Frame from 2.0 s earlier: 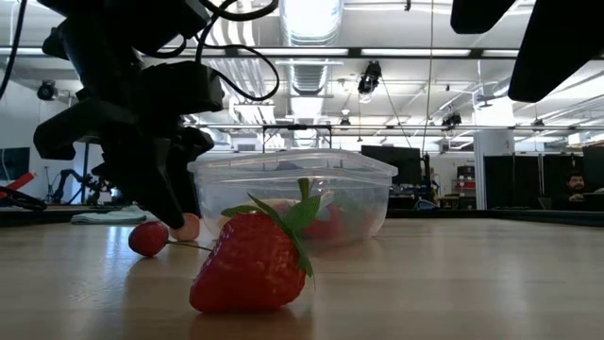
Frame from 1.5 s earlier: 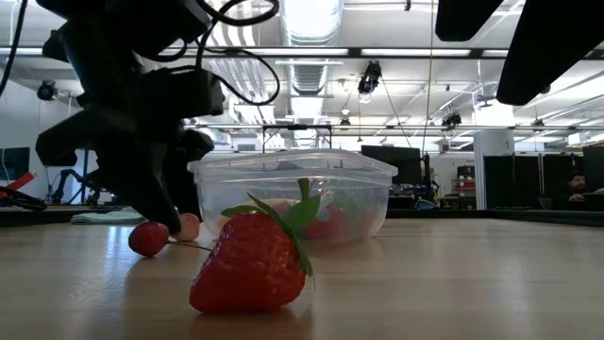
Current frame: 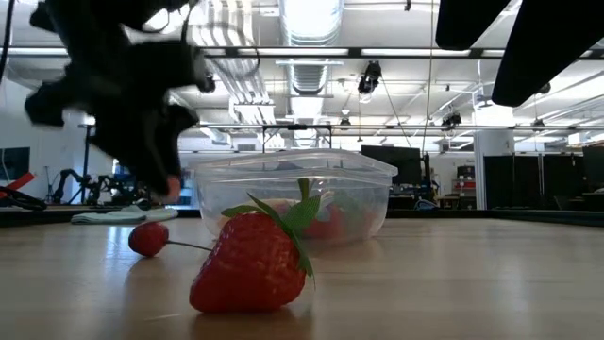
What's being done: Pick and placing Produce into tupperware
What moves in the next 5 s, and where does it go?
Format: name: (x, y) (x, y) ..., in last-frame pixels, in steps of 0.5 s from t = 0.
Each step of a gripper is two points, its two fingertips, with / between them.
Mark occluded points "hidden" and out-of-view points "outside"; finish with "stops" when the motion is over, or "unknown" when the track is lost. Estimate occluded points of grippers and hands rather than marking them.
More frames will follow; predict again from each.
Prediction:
small pink round fruit: (167, 189) (232, 84) (236, 199) (230, 207) stops
robot's left gripper: (179, 186)/(170, 188) (245, 85)/(239, 81) (255, 127)/(244, 121) (195, 140)/(174, 137) (167, 139)/(145, 138) (154, 130)/(136, 127) (148, 140)/(130, 139) (147, 144)/(129, 143) (148, 143)/(131, 142) (148, 144)/(131, 142) (146, 147)/(129, 146)
robot's right gripper: (449, 55)/(499, 104) (442, 65)/(490, 109) (448, 68)/(497, 112) (396, 130)/(396, 151) (295, 141)/(305, 169) (250, 174)/(277, 196) (243, 214)/(271, 219) (261, 229)/(272, 225) (252, 262)/(267, 249) (263, 281)/(274, 260) (256, 279)/(269, 259)

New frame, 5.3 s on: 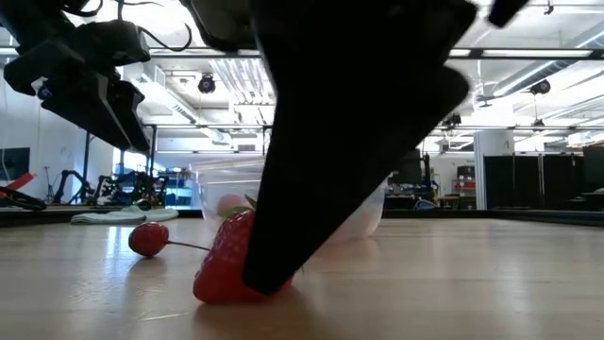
red strawberry with green leaves: (246, 255) (244, 249) (234, 251) (243, 251) (243, 251) (243, 251) (244, 250) (246, 249) (257, 249) (259, 244) (255, 234)
robot's right gripper: (256, 287)/(273, 268) (244, 278)/(265, 266) (196, 159)/(226, 167) (223, 174)/(256, 186) (194, 235)/(257, 231) (200, 284)/(262, 261) (213, 284)/(257, 267) (206, 277)/(250, 260) (213, 262)/(247, 254) (209, 234)/(242, 234) (239, 239)/(265, 237)

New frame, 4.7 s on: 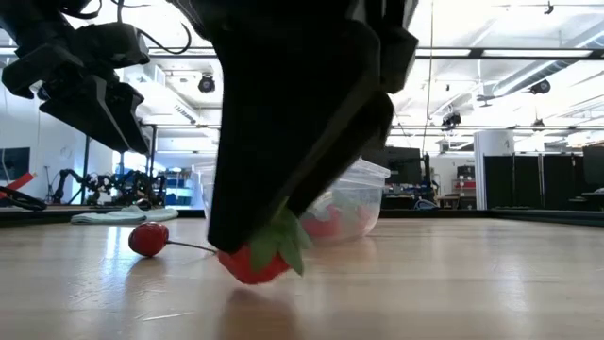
small pink round fruit: hidden hidden hidden (233, 209) (233, 209) (233, 209) (233, 209) (233, 209) (233, 209) (234, 209) (272, 213)
red strawberry with green leaves: (259, 242) (253, 228) (261, 165) (310, 84) (282, 133) (290, 161) hidden hidden hidden hidden hidden
clear plastic container: (291, 197) (291, 197) (291, 197) (291, 197) (291, 197) (291, 197) (291, 197) (291, 197) (291, 197) (293, 197) (321, 198)
robot's left gripper: (145, 149)/(127, 149) (145, 150)/(127, 149) (145, 149)/(127, 149) (144, 150)/(126, 149) (144, 150)/(126, 149) (143, 151)/(125, 150) (148, 148)/(133, 149) (176, 141)/(161, 140) (188, 167)/(178, 167) (209, 182)/(206, 183) (232, 176)/(228, 173)
robot's right gripper: (227, 242)/(256, 240) (238, 232)/(263, 231) (228, 165)/(253, 170) (294, 84)/(312, 85) (272, 130)/(289, 133) (276, 153)/(296, 157) (267, 126)/(305, 134) (325, 8)/(356, 19) (338, 2)/(364, 12) (356, 19)/(371, 24) (359, 17)/(372, 22)

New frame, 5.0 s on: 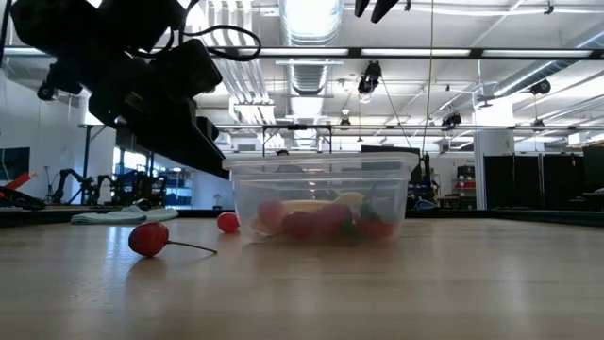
red cherry with stem: (149, 239) (149, 239) (149, 239) (149, 239) (149, 239) (149, 239) (149, 239) (150, 239) (150, 238) (173, 213) (226, 149)
robot's left gripper: (232, 176)/(228, 173) (175, 169)/(171, 169) (166, 141)/(152, 139) (150, 167)/(119, 151) (159, 173)/(114, 152) (175, 185)/(137, 171) (164, 223)/(122, 219) (172, 246)/(134, 251) (178, 241)/(153, 247) (168, 232)/(151, 234) (230, 88)/(220, 84)
robot's right gripper: (359, 17)/(372, 22) (349, 37)/(375, 44) (328, 62)/(367, 70) (345, 42)/(387, 55) (411, 5)/(446, 24) (453, 28)/(487, 41) (471, 39)/(506, 49) (468, 38)/(506, 48) stops

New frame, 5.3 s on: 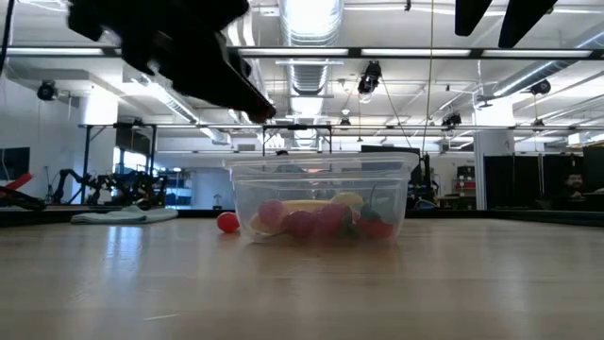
red cherry with stem: (259, 111) (274, 143) (290, 174) (302, 199) stops
robot's left gripper: (273, 116)/(269, 114) (277, 136)/(274, 134) (214, 93)/(221, 80) (167, 135)/(175, 130) (173, 149)/(181, 150) (184, 162)/(193, 165) (189, 167)/(199, 170) (189, 166)/(199, 169) (189, 166)/(199, 169) (188, 165)/(198, 167) (191, 162)/(198, 164)
robot's right gripper: (463, 38)/(503, 48) (461, 39)/(501, 48) (360, 76)/(389, 81) (313, 140)/(338, 151) (289, 193)/(316, 201) (287, 209)/(312, 214) (288, 219)/(311, 223) (290, 220)/(308, 222) (293, 220)/(304, 222) (313, 171)/(322, 174) (314, 147)/(326, 159)

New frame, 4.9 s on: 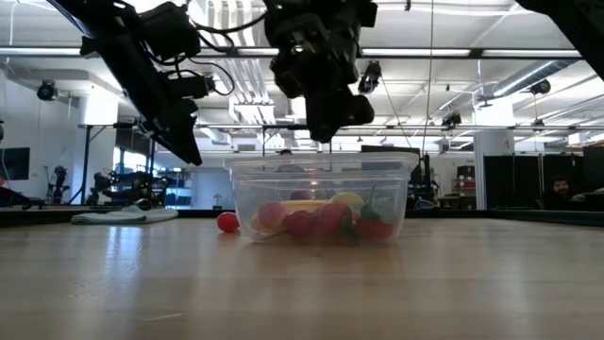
robot's left gripper: (191, 160)/(198, 163) (188, 167)/(194, 169) (188, 167)/(194, 169) (183, 169)/(187, 172) (179, 159)/(182, 161) (179, 157)/(183, 159) (179, 157)/(183, 159) (179, 157)/(183, 159) (180, 157)/(183, 159) (180, 157)/(183, 159) (173, 161)/(175, 164)
robot's right gripper: (314, 132)/(324, 142) (291, 147)/(319, 158) (289, 185)/(315, 193) (281, 199)/(305, 205) (286, 208)/(305, 211) (283, 214)/(303, 218) (285, 215)/(297, 217) (286, 214)/(297, 216) (296, 156)/(306, 160) (323, 142)/(332, 149) (306, 142)/(333, 151)

